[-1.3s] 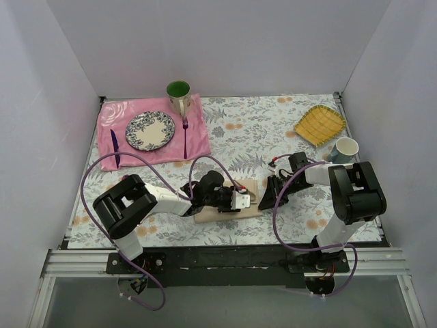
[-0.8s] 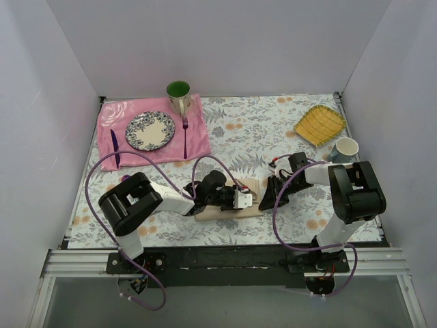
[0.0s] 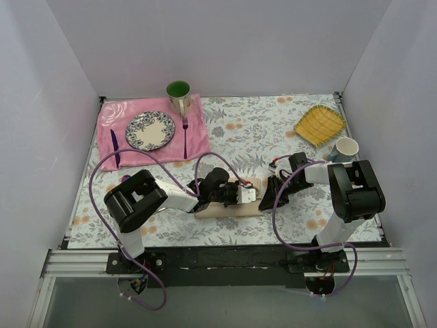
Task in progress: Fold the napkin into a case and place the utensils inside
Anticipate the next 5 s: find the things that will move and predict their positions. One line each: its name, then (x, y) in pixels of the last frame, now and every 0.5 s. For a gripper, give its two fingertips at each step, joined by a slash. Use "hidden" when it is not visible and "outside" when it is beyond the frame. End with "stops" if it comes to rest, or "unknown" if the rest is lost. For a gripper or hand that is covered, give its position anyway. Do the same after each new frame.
robot's left gripper: (246, 196)/(246, 197) (248, 195)/(248, 196) (247, 196)/(247, 197) (247, 196)/(247, 197) (240, 182)/(244, 198) (231, 181)/(235, 183) (213, 182)/(217, 180) (238, 202)/(240, 213) (246, 211)/(246, 221) (251, 213)/(251, 214) (251, 194)/(252, 195)
robot's right gripper: (259, 208)/(261, 208) (259, 207)/(261, 208) (253, 175)/(254, 175) (247, 178)/(248, 180) (248, 185)/(250, 186) (248, 186)/(249, 186) (249, 186)/(249, 187) (248, 183)/(249, 184) (250, 185)/(251, 185) (251, 190)/(251, 190) (251, 190)/(251, 190)

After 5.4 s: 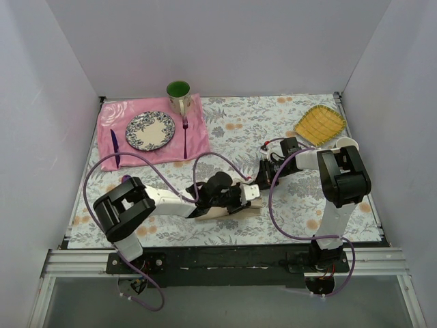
robot's left gripper: (249, 201)/(251, 206) (256, 209)/(256, 217) (254, 209)/(254, 211) (249, 192)/(249, 193) (245, 195)/(246, 196) (245, 195)/(246, 195) (245, 191)/(245, 192) (245, 192)/(246, 192) (244, 188)/(245, 188) (237, 185)/(241, 187) (245, 206)/(245, 214)

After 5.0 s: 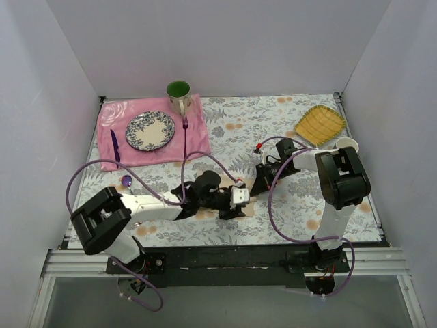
robot's left gripper: (245, 206)/(245, 214) (245, 212)/(244, 219) (247, 210)/(247, 212) (248, 202)/(248, 211) (247, 208)/(248, 215) (247, 207)/(247, 208) (244, 194)/(245, 195) (241, 192)/(241, 192) (241, 190)/(241, 190) (241, 188)/(244, 189) (232, 172)/(237, 182)

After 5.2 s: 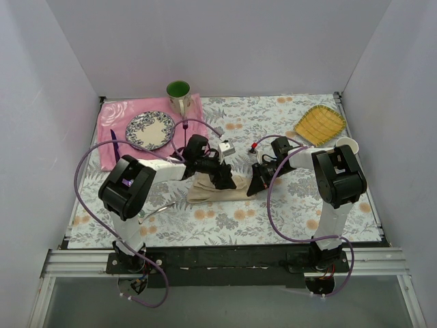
robot's left gripper: (232, 176)/(237, 187) (238, 185)/(240, 192) (240, 187)/(241, 188) (239, 191)/(240, 192) stops
robot's right gripper: (247, 194)/(247, 194) (247, 194)/(247, 194) (247, 193)/(248, 193) (247, 178)/(247, 178) (246, 182)/(246, 182) (248, 184)/(249, 184) (246, 187)/(249, 185) (246, 186)/(249, 185) (248, 186)/(248, 186) (245, 184)/(247, 183) (245, 184)/(247, 183)

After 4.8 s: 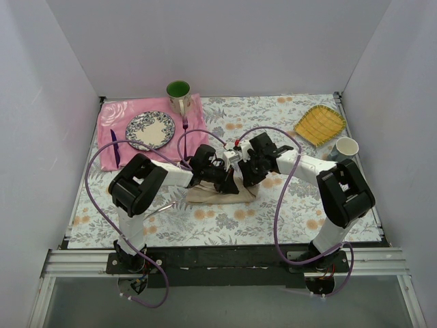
robot's left gripper: (238, 192)/(239, 192) (238, 192)/(238, 193) (238, 192)/(238, 192) (238, 192)/(238, 192) (238, 192)/(238, 192) (238, 191)/(239, 192) (241, 185)/(242, 186) (241, 189)/(241, 189) (244, 184)/(245, 184) (244, 186)/(244, 186) (238, 181)/(241, 181)

